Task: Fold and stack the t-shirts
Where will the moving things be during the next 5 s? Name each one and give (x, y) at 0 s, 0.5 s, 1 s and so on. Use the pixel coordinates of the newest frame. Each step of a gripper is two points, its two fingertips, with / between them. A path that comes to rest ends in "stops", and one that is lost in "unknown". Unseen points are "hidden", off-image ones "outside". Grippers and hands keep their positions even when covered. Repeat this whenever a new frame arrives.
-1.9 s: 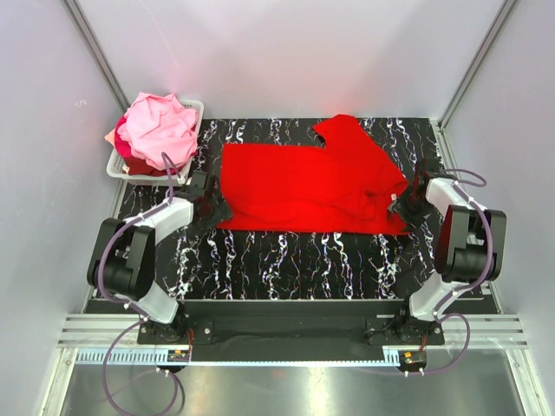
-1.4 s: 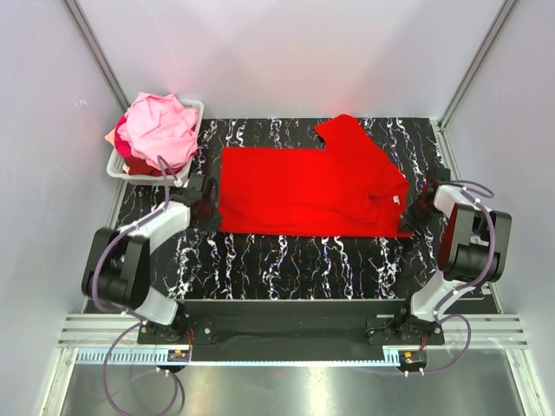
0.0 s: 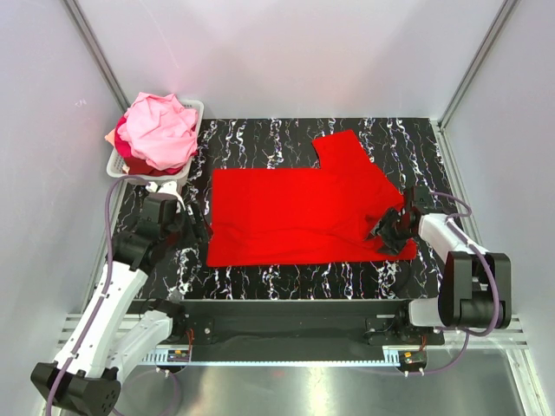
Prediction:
right gripper: (369, 236)/(388, 253) (369, 241)/(377, 247) (356, 223)/(361, 228) (350, 213)/(357, 220) (370, 222)/(393, 241) (390, 233)/(406, 251) (398, 241)/(404, 249) (409, 234)/(418, 247) (407, 224)/(423, 249) (380, 222)/(396, 242) (372, 223)/(384, 236)

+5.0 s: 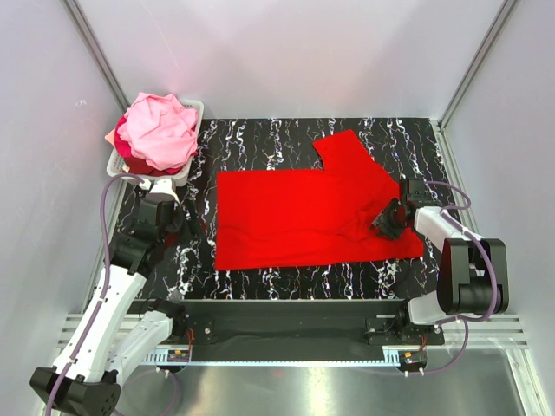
right gripper: (373, 224)/(384, 236) (372, 224)/(380, 233) (370, 223)/(383, 235) (368, 224)/(383, 239) (368, 226)/(377, 236) (361, 215)/(367, 220) (346, 199)/(352, 204) (334, 185)/(346, 192) (345, 177)/(366, 186) (361, 182)/(378, 192) (360, 186)/(375, 196)

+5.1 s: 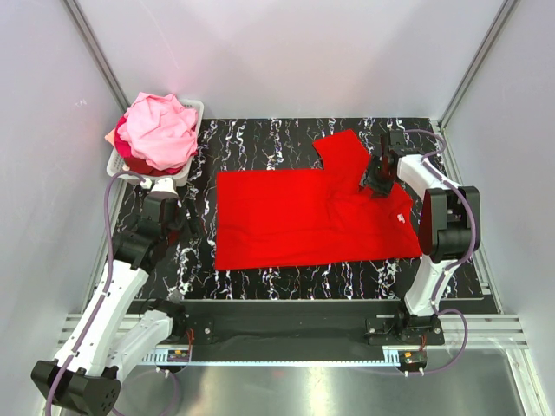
red t-shirt: (316, 211) (316, 211) (316, 211) (316, 211) (316, 211) (316, 211) (316, 211) (311, 218) (306, 227) stops
left gripper: (190, 240)/(201, 231) (190, 240)/(201, 231) (190, 240)/(201, 231) (189, 233)/(205, 223) (196, 231)/(214, 223) (205, 261)/(221, 249) (214, 266)/(223, 258) (206, 268)/(217, 259) (191, 274)/(210, 261) (188, 264)/(201, 253) (192, 254)/(206, 241)
right gripper: (361, 186)/(375, 196) (363, 191)/(369, 196) (361, 169)/(367, 174) (356, 152)/(375, 164) (369, 154)/(389, 171) (395, 204)/(415, 227) (403, 232)/(412, 243) (404, 231)/(416, 246) (406, 224)/(424, 252) (400, 180)/(417, 210) (371, 123)/(389, 145)

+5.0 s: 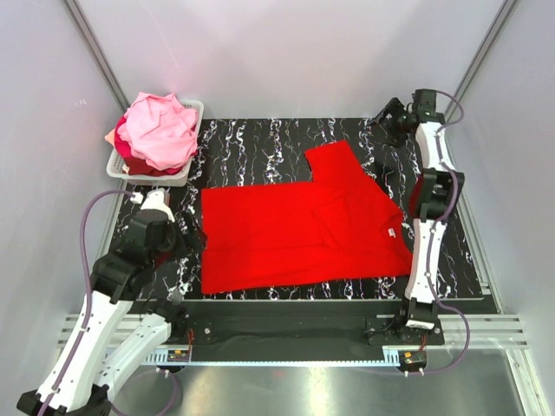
left gripper: (192, 254)/(206, 241) (192, 255)/(206, 240) (193, 255)/(206, 240) (193, 255)/(206, 240) (198, 234)/(217, 225) (200, 197)/(221, 191) (198, 189)/(218, 183) (201, 191)/(222, 184) (205, 193)/(226, 185) (204, 190)/(224, 184) (205, 189)/(220, 184)
right gripper: (372, 122)/(390, 145) (351, 128)/(366, 147) (345, 135)/(355, 146) (342, 141)/(349, 146) (343, 144)/(348, 148) (351, 150)/(356, 154) (348, 161)/(353, 166) (346, 170)/(351, 174) (373, 167)/(377, 171) (389, 168)/(392, 171) (394, 171)/(397, 175)

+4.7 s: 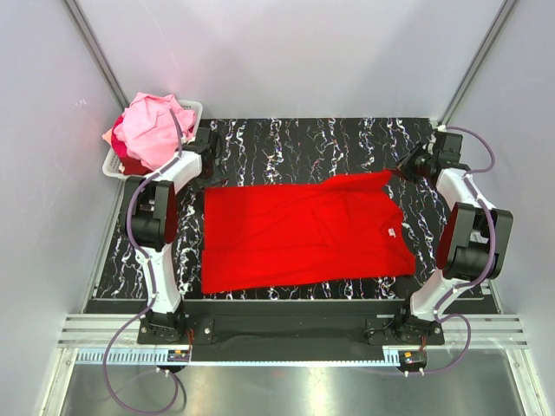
red t-shirt: (305, 232) (306, 234) (306, 234) (306, 233) (306, 227) (304, 231) (305, 237) (307, 242) (308, 245) (308, 245) (308, 241)
left gripper: (204, 188)/(222, 183) (206, 189)/(218, 185) (209, 190)/(217, 186) (210, 188)/(216, 185) (201, 184)/(207, 181) (194, 200)/(200, 197) (195, 214)/(201, 211) (198, 225)/(203, 222) (197, 236)/(207, 229) (194, 244)/(213, 231) (207, 238)/(228, 228)
right gripper: (390, 169)/(394, 172) (396, 172)/(399, 177) (396, 173)/(400, 177) (389, 171)/(393, 175) (380, 137)/(383, 141) (372, 163)/(377, 167) (382, 180)/(386, 185) (393, 192)/(397, 196) (400, 201)/(409, 212) (401, 207)/(420, 230) (379, 192)/(397, 213)

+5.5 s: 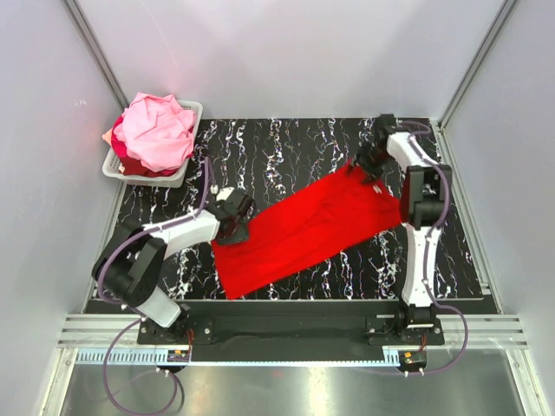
red t-shirt: (309, 230) (309, 225) (309, 224) (309, 224) (309, 224) (305, 225) (302, 226) (301, 227) (302, 227) (303, 221) (300, 199)
left gripper: (222, 244)/(247, 238) (275, 310)/(296, 309) (271, 281)/(292, 279) (271, 273)/(289, 271) (280, 282)/(294, 281) (276, 284)/(285, 283) (266, 288)/(275, 286) (257, 287)/(267, 285) (261, 257)/(281, 255) (266, 225)/(290, 224) (256, 206)/(282, 201)
right gripper: (349, 168)/(365, 183) (293, 135)/(302, 153) (300, 113)/(324, 127) (345, 214)/(366, 229) (335, 237)/(352, 249) (332, 245)/(339, 250) (331, 245)/(336, 250) (328, 239)/(336, 244) (315, 210)/(335, 214) (313, 183)/(335, 188) (314, 163)/(334, 173)

